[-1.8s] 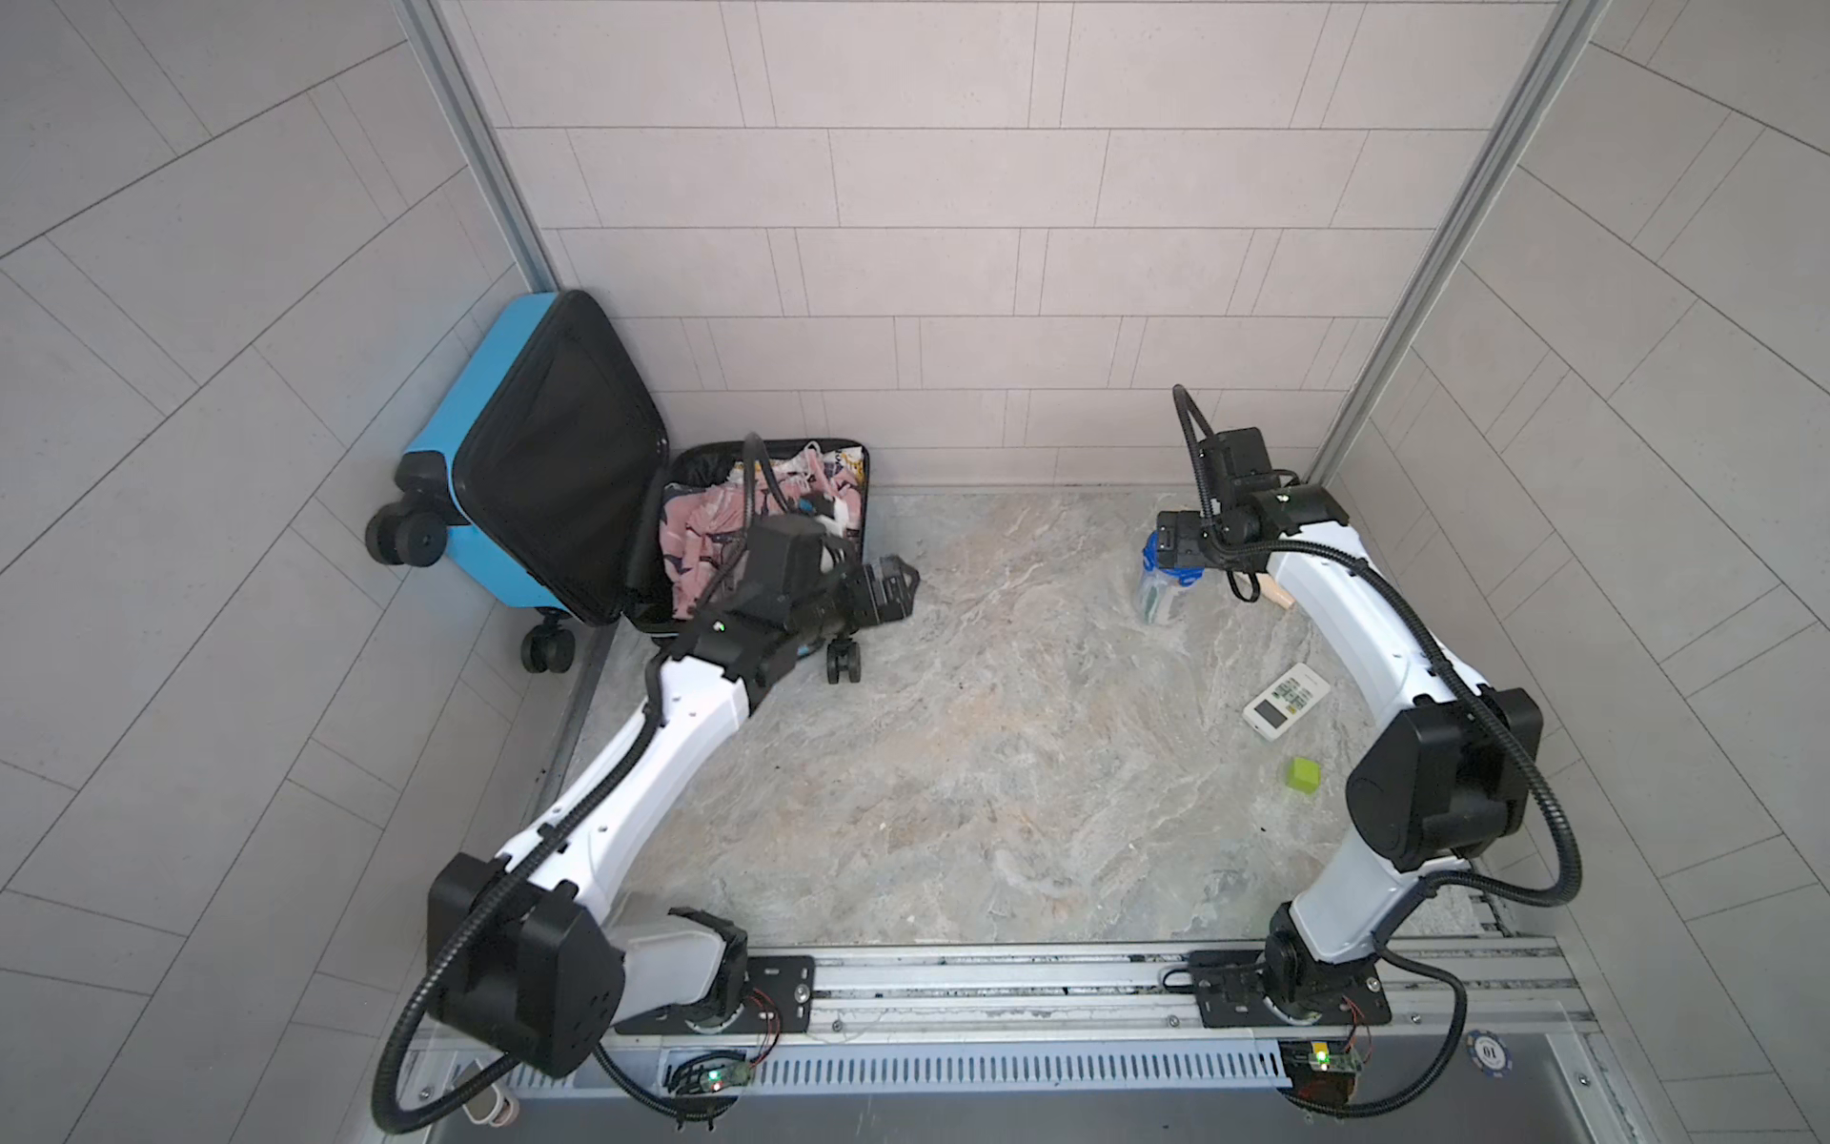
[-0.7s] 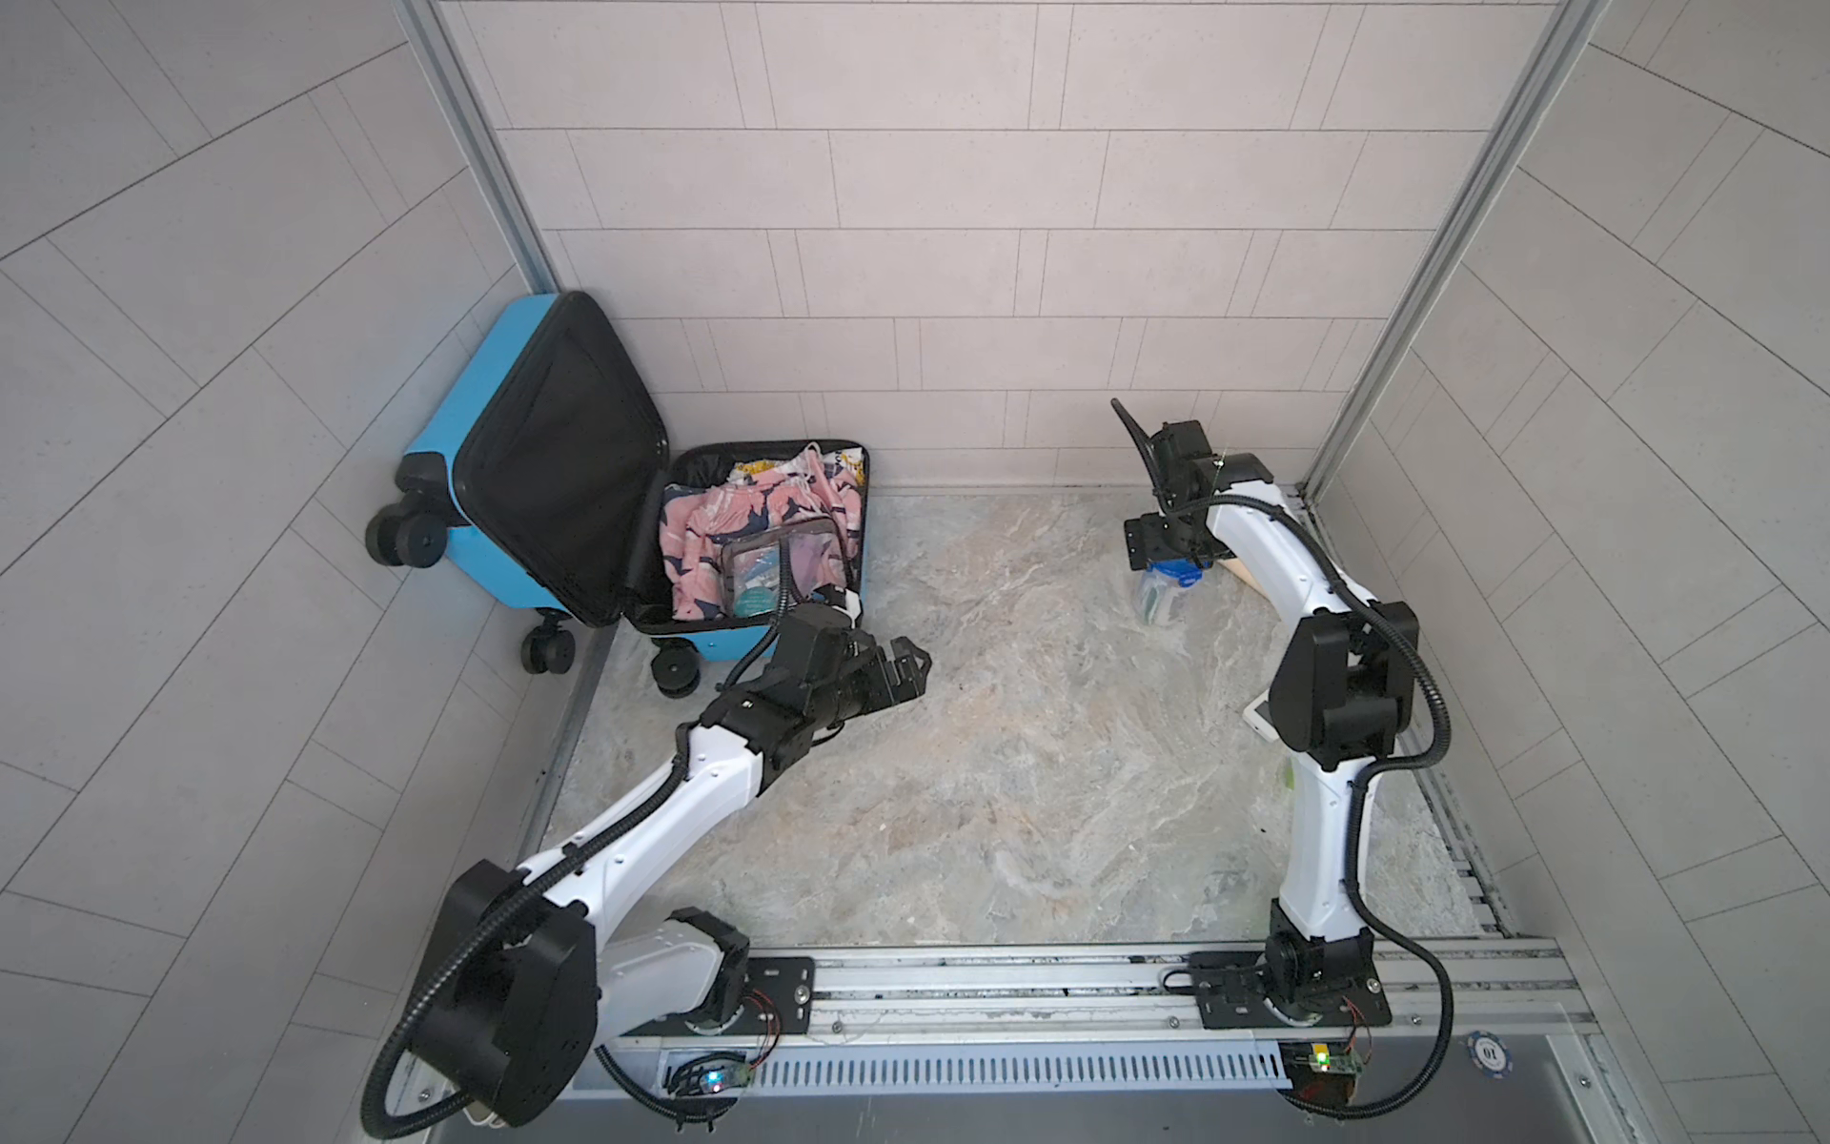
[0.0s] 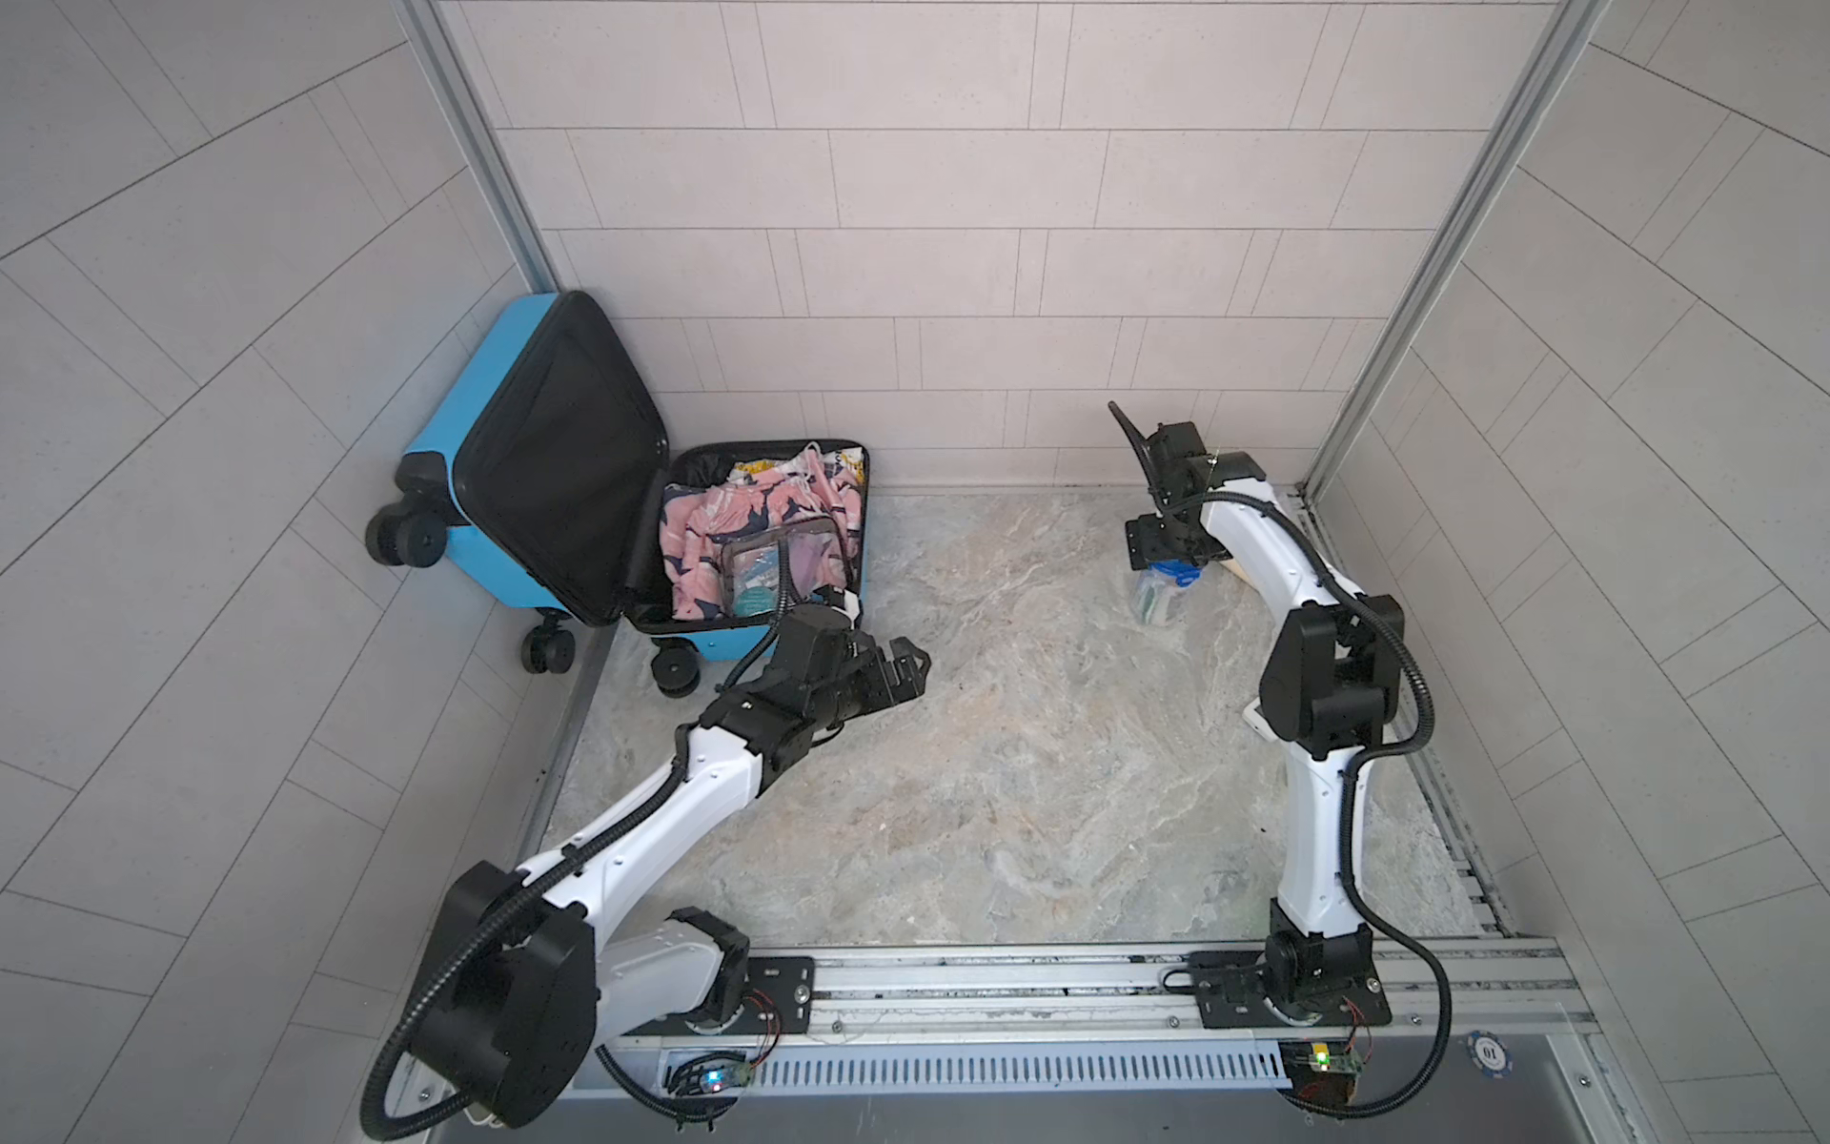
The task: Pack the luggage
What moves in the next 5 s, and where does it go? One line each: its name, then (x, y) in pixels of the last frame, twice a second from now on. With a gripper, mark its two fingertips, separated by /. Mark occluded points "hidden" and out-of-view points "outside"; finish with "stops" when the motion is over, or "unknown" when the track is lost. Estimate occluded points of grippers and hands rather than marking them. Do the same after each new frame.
clear container with blue lid: (1164, 581) (1118, 581) (957, 561) (827, 539) (761, 540) (749, 539) (745, 539) (747, 546) (746, 549) (743, 539) (741, 517)
left gripper: (901, 641)/(929, 661) (849, 609)/(869, 629) (756, 555)/(780, 574) (705, 555)/(723, 572) (692, 557)/(710, 574) (687, 547)/(718, 578) (691, 533)/(732, 582) (706, 529)/(743, 589) (704, 530)/(741, 592) (698, 519)/(730, 577) (698, 497)/(722, 546)
right gripper: (1129, 532)/(1138, 566) (1101, 523)/(1107, 563) (965, 513)/(972, 547) (842, 507)/(855, 539) (783, 521)/(798, 552) (770, 520)/(786, 555) (763, 519)/(782, 556) (765, 527)/(782, 565) (768, 530)/(783, 569) (792, 504)/(807, 547) (891, 465)/(912, 509)

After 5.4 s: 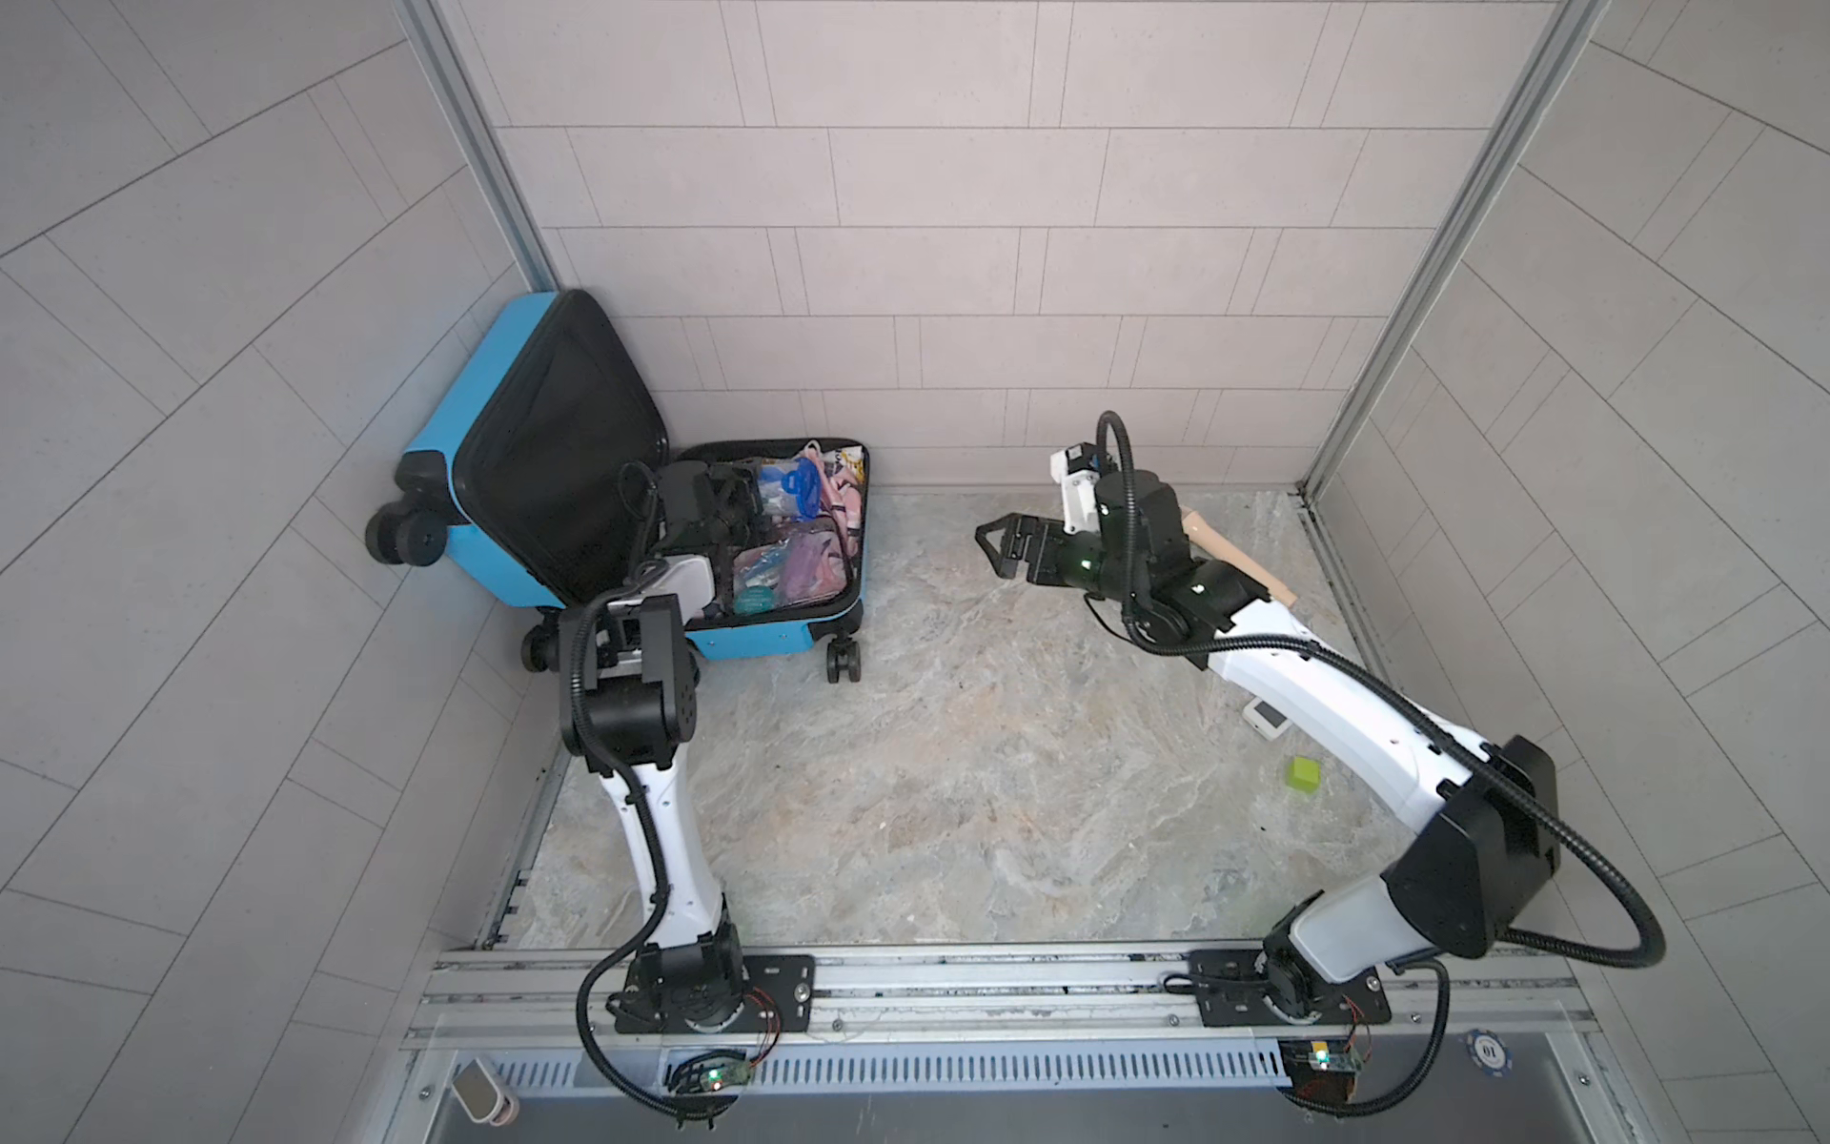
blue hard-shell suitcase: (623, 509) (623, 509) (623, 509) (623, 509) (623, 509) (623, 509) (623, 509) (627, 508) (630, 507) (666, 502) (791, 501)
clear container with blue lid: (778, 492) (780, 499) (778, 503) (775, 505) (775, 506) (775, 506) (775, 506) (776, 506) (777, 506) (795, 506) (882, 508)
clear toiletry pouch: (783, 569) (783, 569) (783, 569) (783, 569) (783, 569) (783, 569) (783, 569) (787, 568) (790, 567) (811, 568) (886, 569)
pink patterned clothing: (758, 529) (758, 529) (758, 529) (758, 529) (758, 529) (758, 529) (758, 529) (760, 529) (762, 529) (781, 531) (865, 532)
left gripper: (743, 472)/(761, 523) (740, 463)/(757, 525) (743, 438)/(763, 479) (725, 442)/(754, 476) (646, 432)/(672, 492) (572, 386)/(592, 446) (492, 386)/(523, 435) (506, 383)/(539, 434) (520, 379)/(554, 433) (615, 369)/(652, 408) (838, 407)/(873, 431)
right gripper: (978, 529)/(1004, 575) (990, 534)/(1014, 580) (994, 548)/(1016, 593) (1009, 561)/(1032, 609) (1024, 566)/(1049, 621) (884, 661)/(924, 698) (872, 669)/(912, 704) (877, 662)/(917, 696) (881, 654)/(921, 688) (896, 632)/(925, 664) (932, 606)/(947, 635)

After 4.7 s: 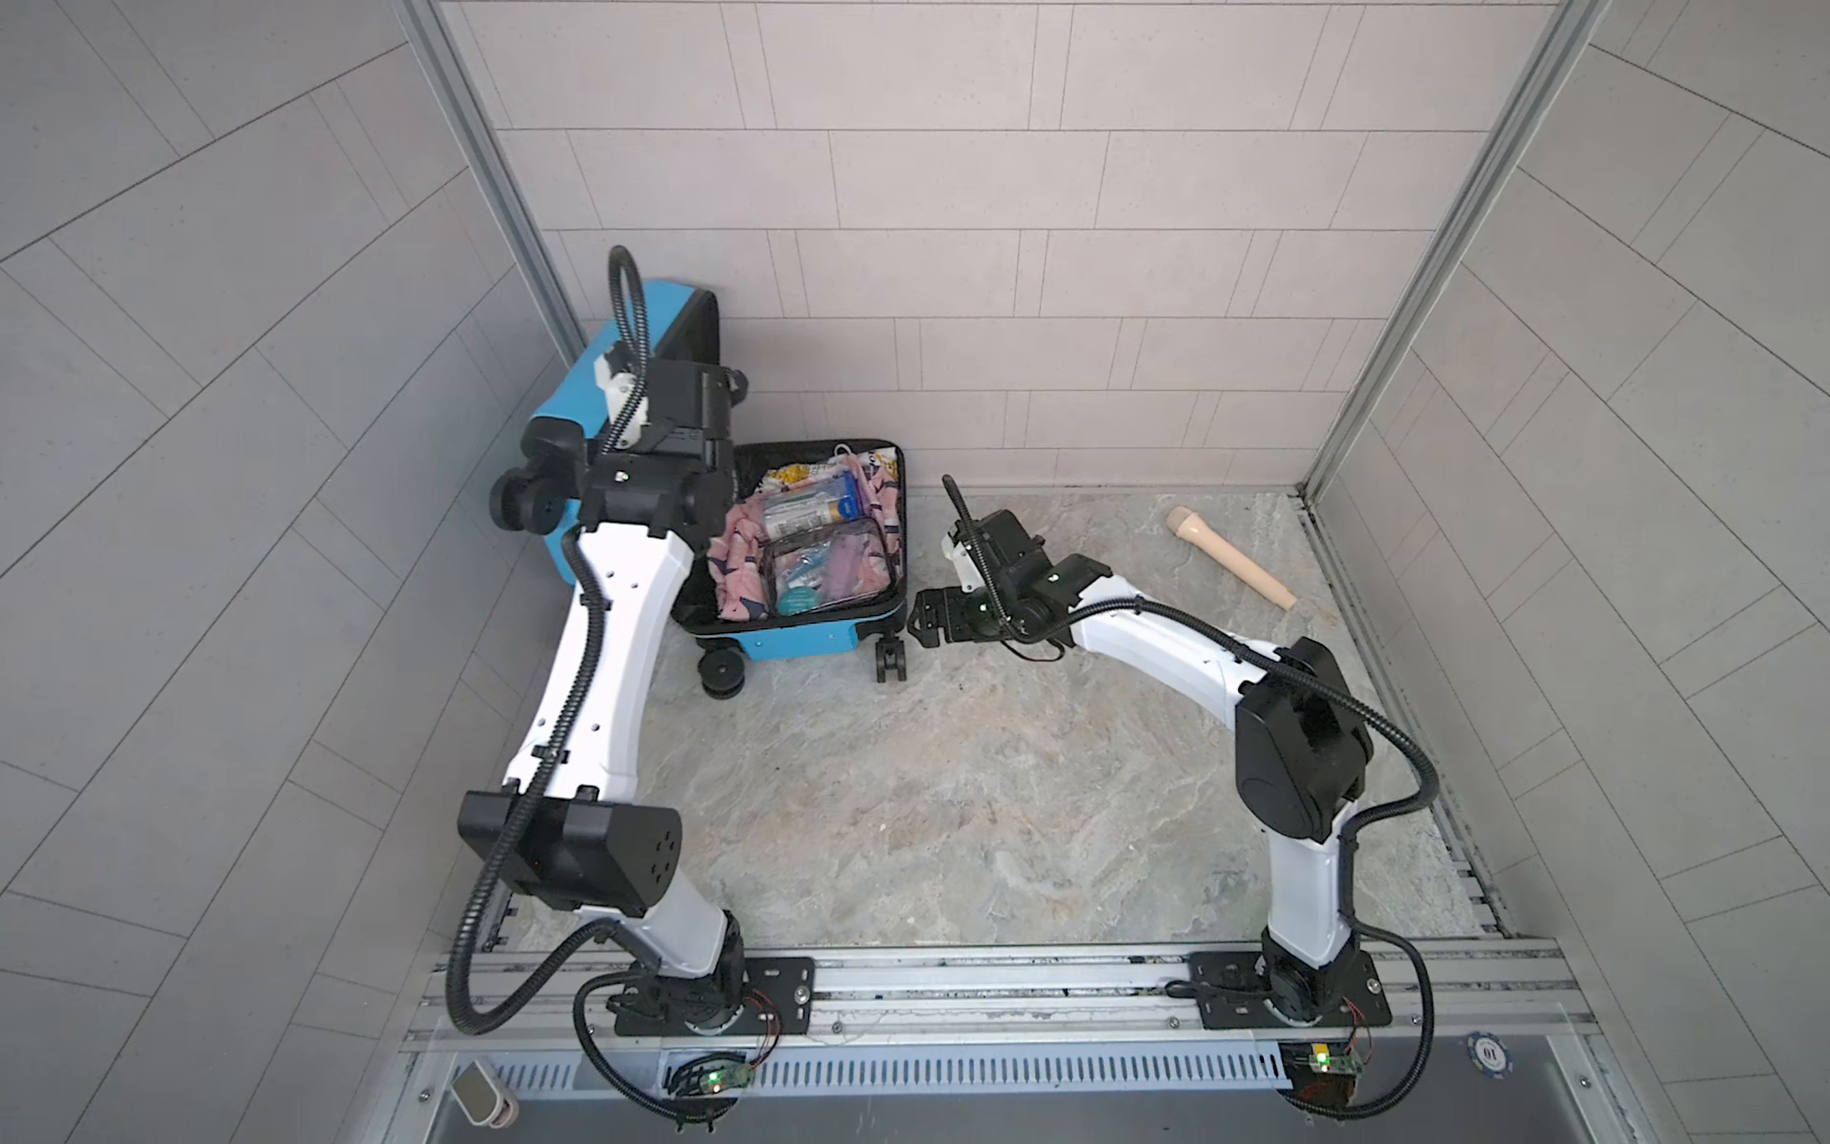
blue hard-shell suitcase: (701, 498) (852, 503) (878, 526) (927, 534) (984, 543) (1023, 554) (1035, 566) (1047, 578) (1036, 588) (1024, 595) (1021, 598)
clear container with blue lid: (812, 506) (929, 509) hidden hidden hidden hidden hidden hidden hidden hidden hidden
clear toiletry pouch: (829, 569) (924, 569) hidden hidden hidden hidden hidden hidden hidden hidden hidden
pink patterned clothing: (798, 532) (909, 532) hidden hidden hidden hidden hidden hidden hidden hidden hidden
left gripper: (701, 360)/(741, 383) (929, 438)/(961, 463) (998, 506)/(1024, 538) (910, 507)/(937, 541) (819, 519)/(846, 555) (777, 532)/(805, 567) (811, 546)/(838, 576) (845, 561)/(871, 585) (864, 550)/(887, 573) (869, 533)/(892, 554) (870, 515)/(892, 536)
right gripper: (909, 615)/(926, 643) (946, 601)/(961, 629) (966, 598)/(981, 629) (1033, 584)/(1046, 618) (1113, 568)/(1123, 603) (1162, 551)/(1176, 589) (1166, 533)/(1193, 575) (1169, 515)/(1209, 561) (1150, 537)/(1186, 584) (1136, 547)/(1171, 596) (1126, 520)/(1164, 569)

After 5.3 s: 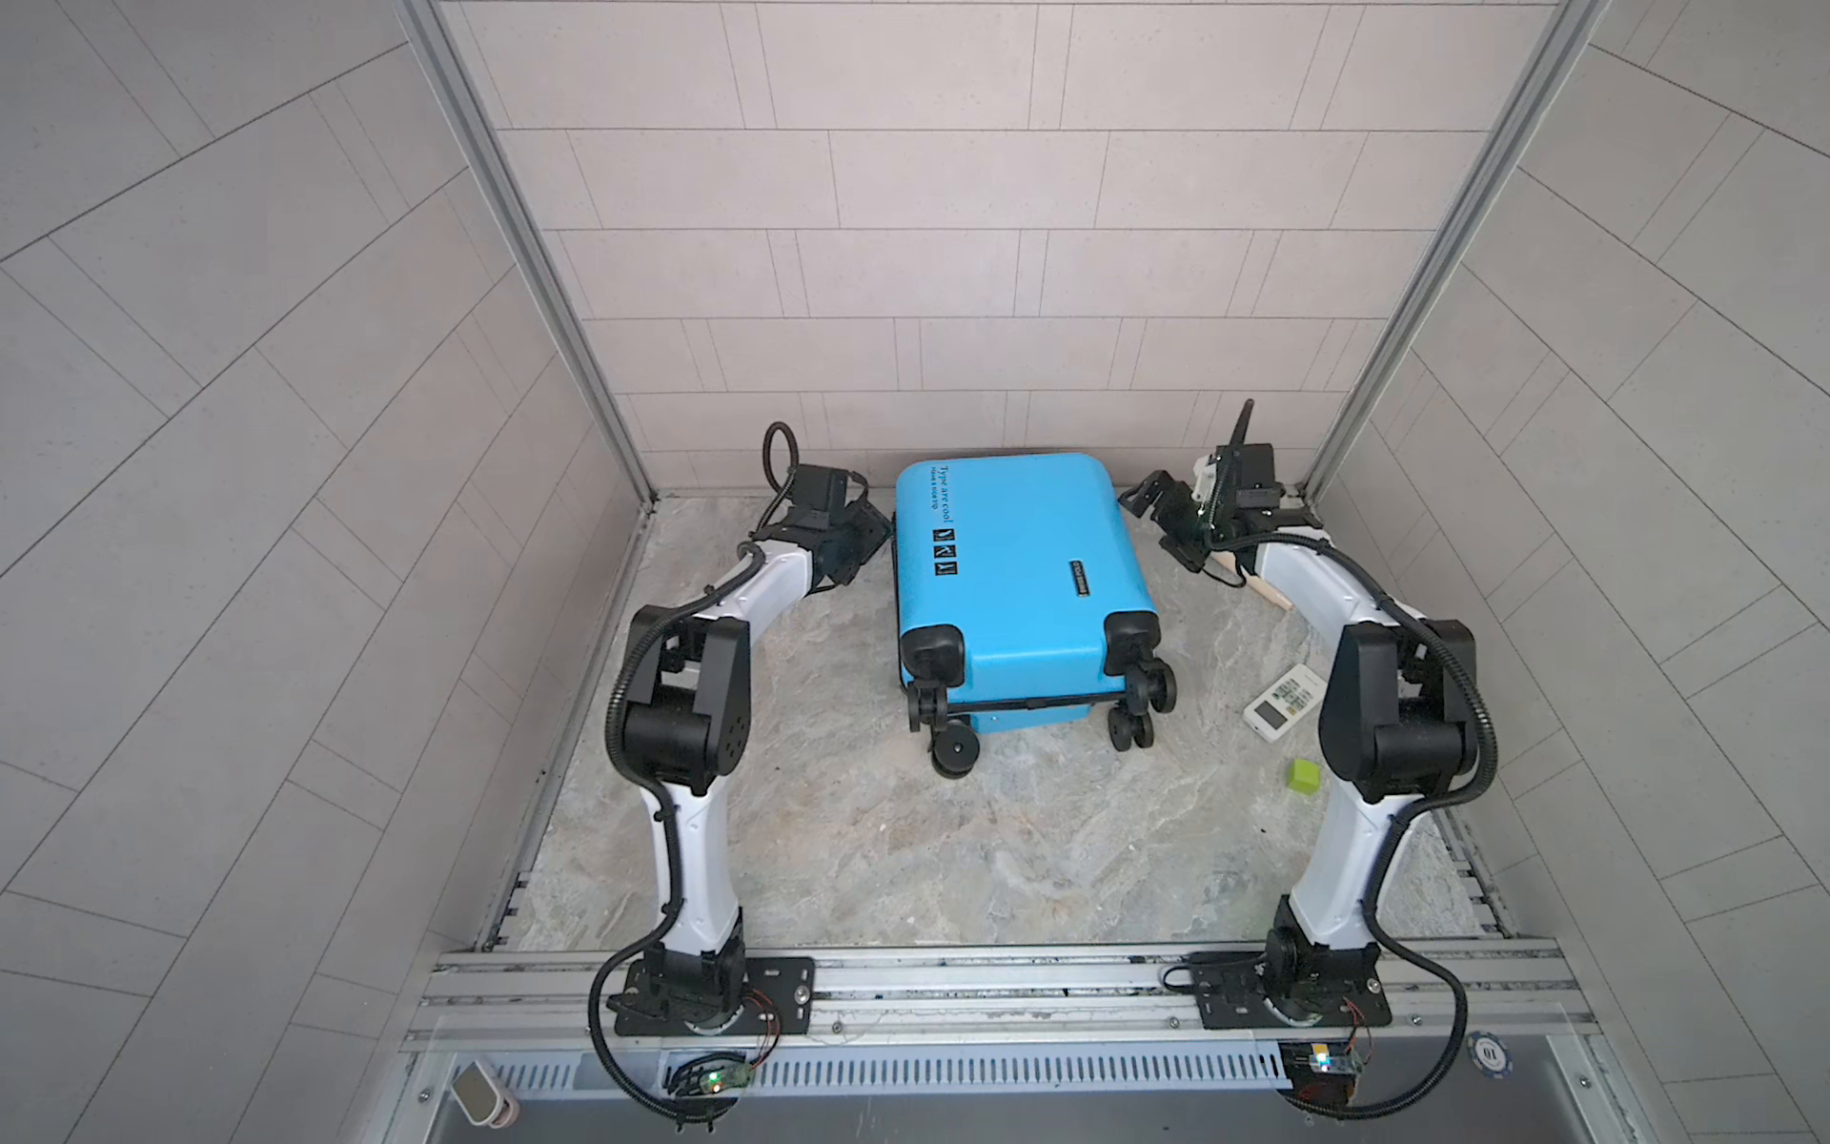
left gripper: (872, 506)/(892, 529) (852, 503)/(872, 538) (842, 638)/(860, 670) (846, 685)/(865, 717) (855, 678)/(872, 709) (882, 670)/(899, 699) (911, 661)/(925, 692) (888, 658)/(897, 698) (861, 662)/(868, 709) (856, 669)/(861, 719) (869, 681)/(867, 730)
right gripper: (1121, 498)/(1161, 543) (1138, 500)/(1161, 526) (1120, 617)/(1134, 655) (1111, 646)/(1122, 691) (1109, 623)/(1121, 666) (1107, 599)/(1119, 640) (1105, 579)/(1116, 619) (1095, 579)/(1108, 621) (1044, 601)/(1061, 643) (969, 629)/(989, 670) (914, 653)/(938, 691)

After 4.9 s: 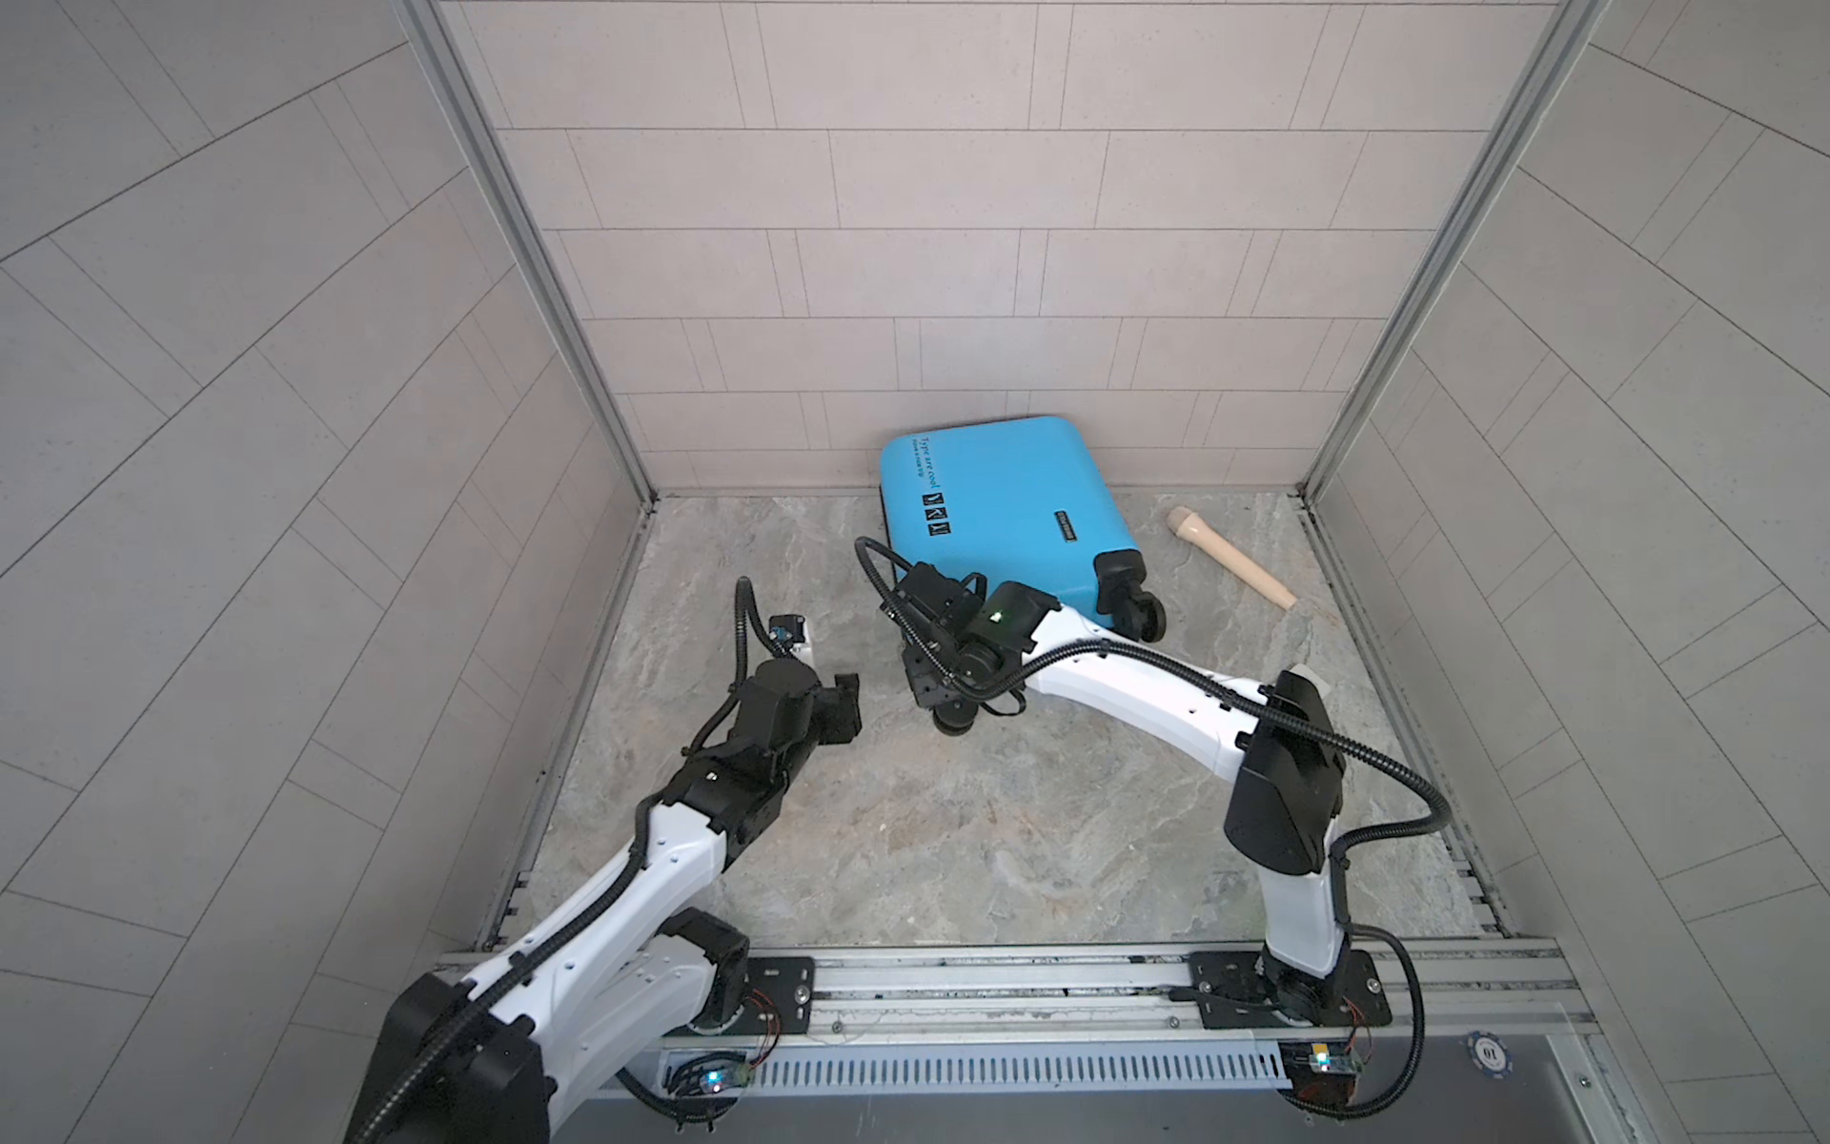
left gripper: (852, 675)/(855, 726) (915, 691)/(916, 723) (944, 684)/(960, 694) (962, 674)/(973, 682) (964, 670)/(975, 678) (961, 666)/(972, 675) (955, 666)/(967, 675) (956, 668)/(968, 677) (967, 672)/(978, 680) (984, 681)/(999, 694) (986, 686)/(1002, 702)
right gripper: (909, 652)/(932, 692) (943, 660)/(970, 692) (973, 666)/(1002, 695) (975, 666)/(1004, 695) (975, 666)/(1004, 695) (974, 664)/(1002, 692) (969, 658)/(998, 687) (968, 655)/(997, 684) (978, 657)/(1007, 686) (973, 650)/(1002, 679) (965, 647)/(993, 675)

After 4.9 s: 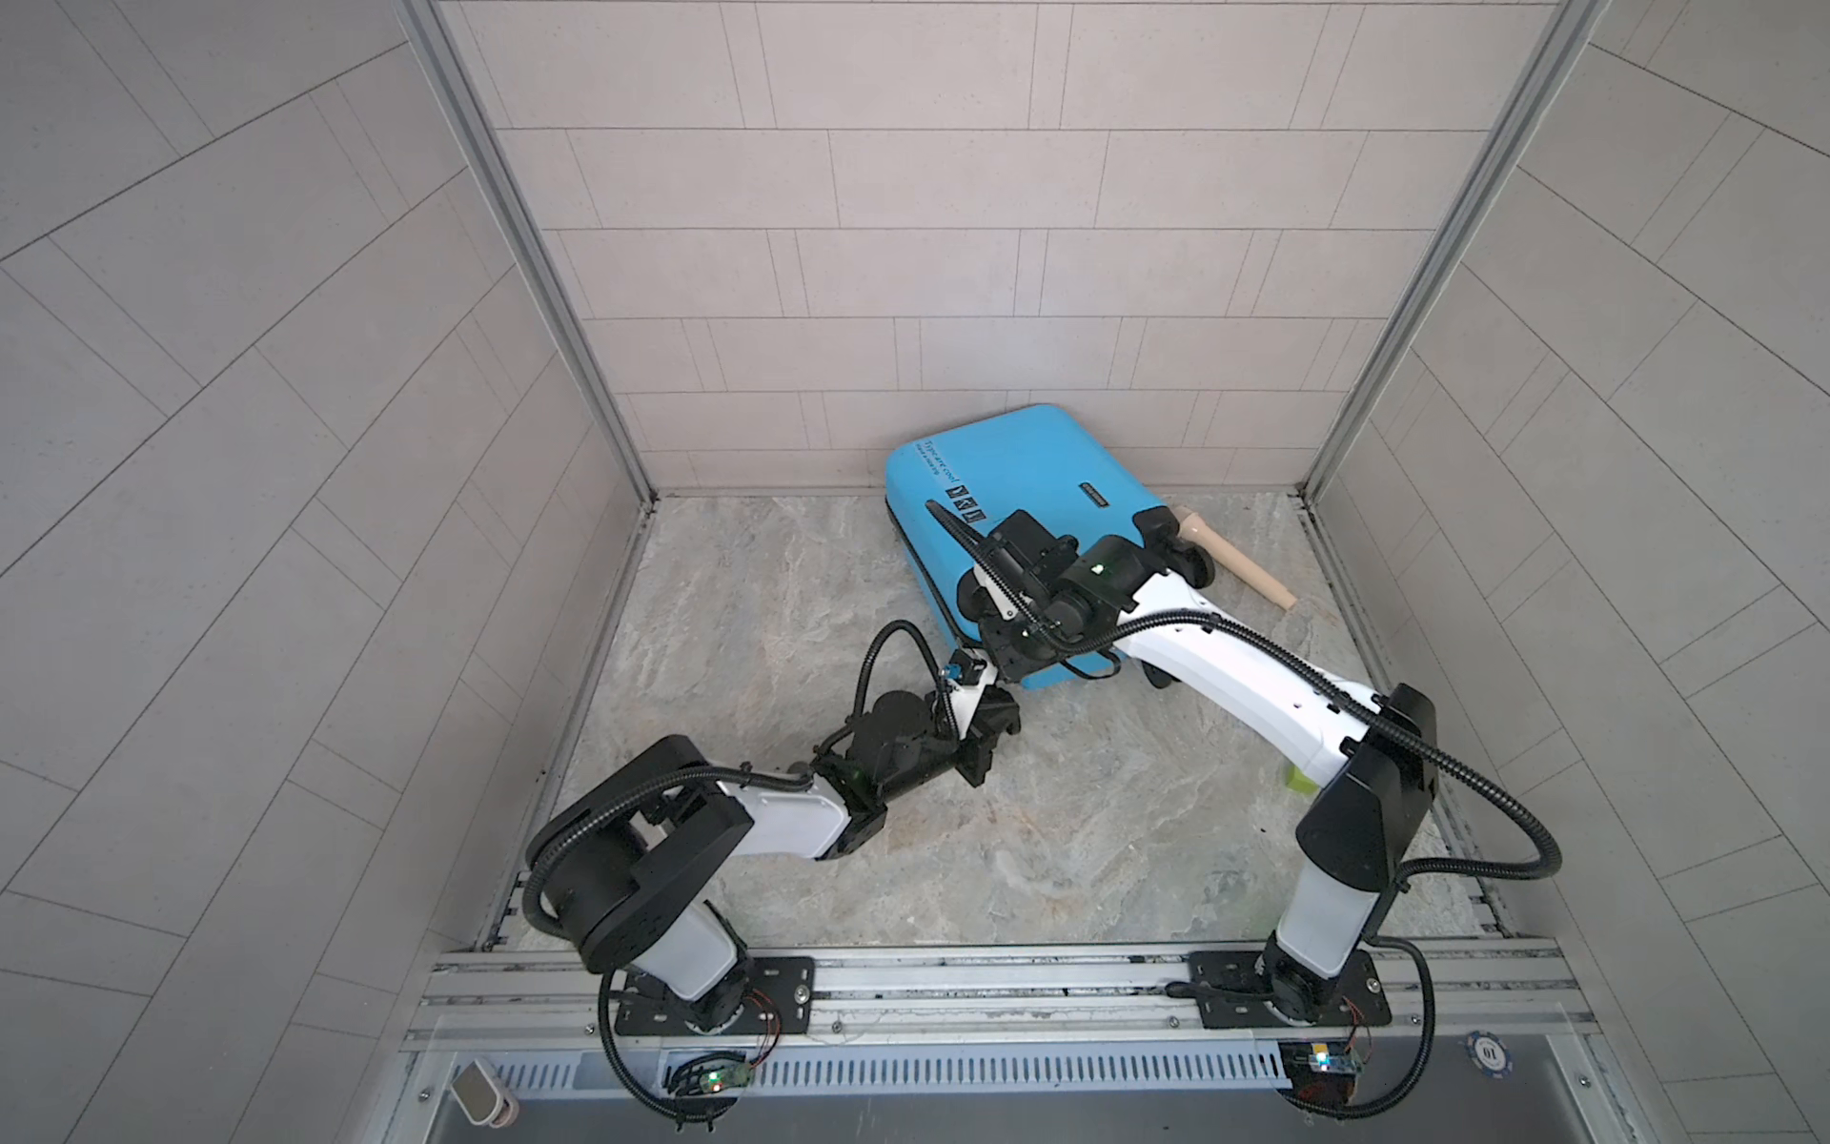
left gripper: (998, 689)/(1015, 706) (952, 678)/(966, 689) (898, 718)/(946, 701) (921, 689)/(957, 681) (944, 660)/(967, 661) (956, 646)/(973, 652) stops

